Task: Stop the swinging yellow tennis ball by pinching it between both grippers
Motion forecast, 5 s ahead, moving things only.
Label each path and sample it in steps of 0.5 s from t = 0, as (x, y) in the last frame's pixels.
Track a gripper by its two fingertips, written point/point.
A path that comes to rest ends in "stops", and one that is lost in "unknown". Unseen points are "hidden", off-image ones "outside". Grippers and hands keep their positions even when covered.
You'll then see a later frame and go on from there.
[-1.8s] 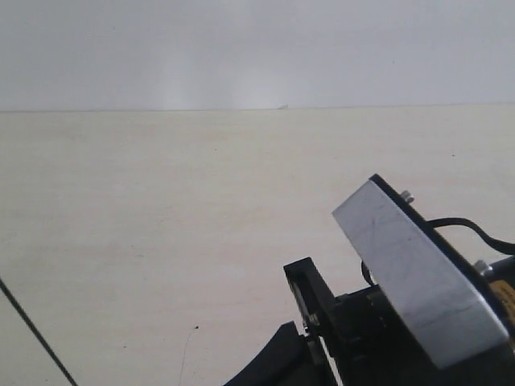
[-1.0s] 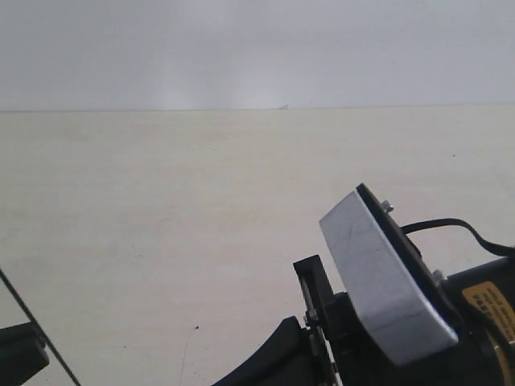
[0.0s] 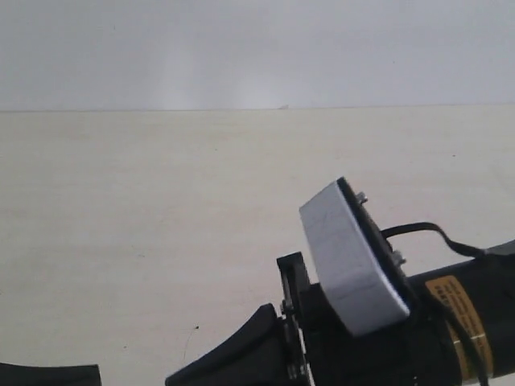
yellow tennis ball: hidden (126, 384) (133, 384) (141, 384) (144, 384) (141, 379) (139, 374) (128, 382) (130, 371) (128, 374) (115, 384)
robot's left gripper: (107, 378)/(108, 384) (110, 364)/(112, 369) (116, 378)/(117, 384) (117, 383)/outside outside outside (103, 328)/(105, 333) (100, 322)/(101, 326) (78, 290)/(80, 294) outside outside
robot's right gripper: outside outside outside outside outside outside (191, 367)/(191, 367) (195, 362)/(195, 362) (210, 321)/(210, 321) outside outside

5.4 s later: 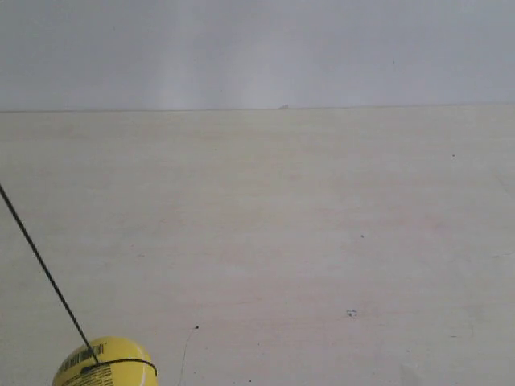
yellow tennis ball: (105, 384) (124, 377) (117, 381) (123, 384) (115, 384) (111, 384) (122, 384) (121, 384) (115, 384) (108, 384) (125, 377)

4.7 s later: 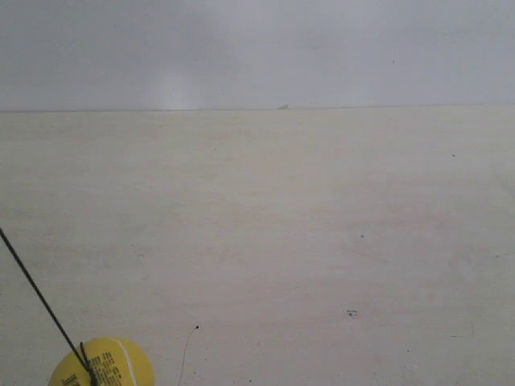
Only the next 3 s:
yellow tennis ball: (101, 384) (126, 374) (95, 376) (121, 365) (108, 380) (109, 362) (117, 368)

